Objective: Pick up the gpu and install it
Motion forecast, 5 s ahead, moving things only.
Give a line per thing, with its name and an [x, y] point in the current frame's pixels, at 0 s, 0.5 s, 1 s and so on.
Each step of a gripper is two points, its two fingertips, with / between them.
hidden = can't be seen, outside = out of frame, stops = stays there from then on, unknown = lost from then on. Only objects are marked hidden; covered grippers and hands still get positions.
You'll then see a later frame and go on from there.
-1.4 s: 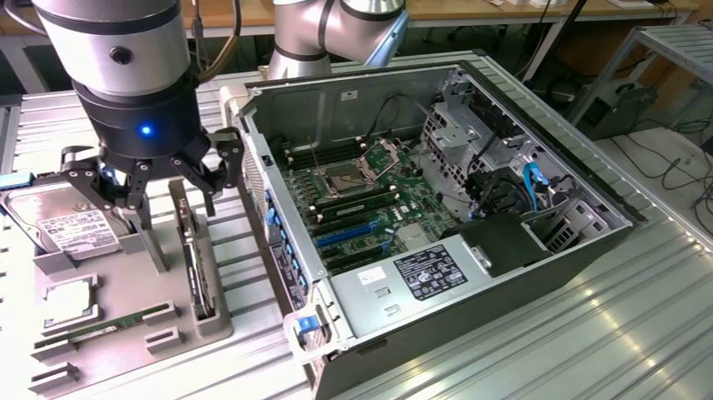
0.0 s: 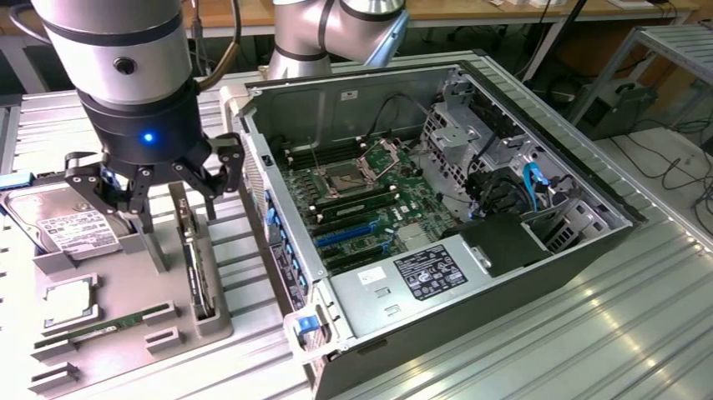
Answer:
gripper: [209, 215]/[153, 227] [210, 217]/[153, 229] [210, 218]/[154, 230] [210, 219]/[154, 230] [210, 219]/[154, 231] [210, 221]/[155, 233] [210, 221]/[155, 234] [211, 224]/[156, 236] stops

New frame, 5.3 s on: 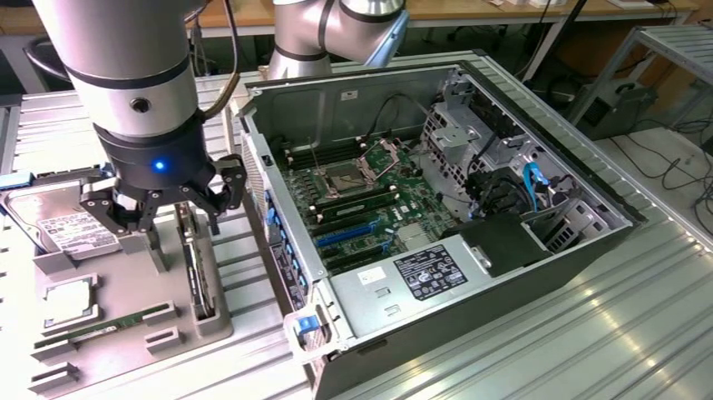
gripper: [213, 230]/[159, 243] [214, 239]/[163, 253] [213, 266]/[174, 278] [210, 271]/[181, 280] [209, 272]/[183, 279] [204, 273]/[189, 278] [204, 273]/[189, 278] [203, 272]/[188, 276] stops

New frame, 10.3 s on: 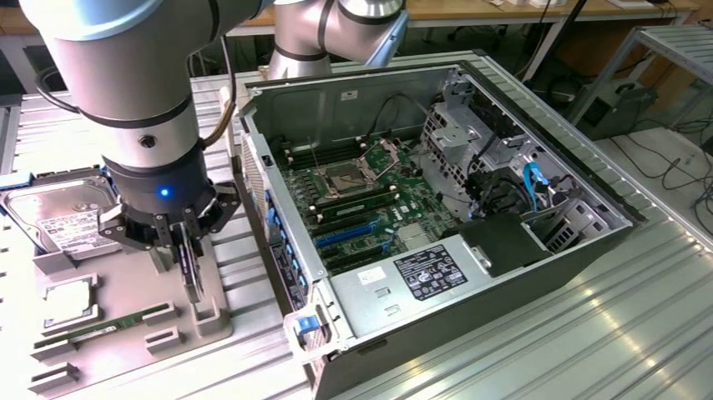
gripper: [197, 253]/[181, 257] [196, 252]/[180, 256] [196, 250]/[180, 255] [196, 249]/[179, 254] [195, 248]/[179, 252] [195, 247]/[178, 251] [194, 245]/[178, 250] [194, 244]/[177, 248] stops

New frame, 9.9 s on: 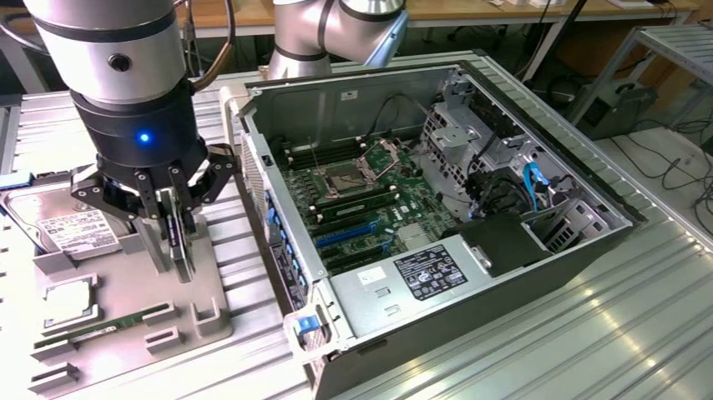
graphics card: [177, 231] [176, 230] [176, 228] [176, 227] [175, 225] [174, 224] [174, 223] [173, 222] stops
gripper: [189, 229]/[170, 234] [188, 227]/[169, 232] [188, 226]/[169, 231] [187, 225]/[168, 230] [187, 224]/[168, 228] [186, 223]/[167, 227] [186, 222]/[166, 226] [185, 221]/[166, 225] stops

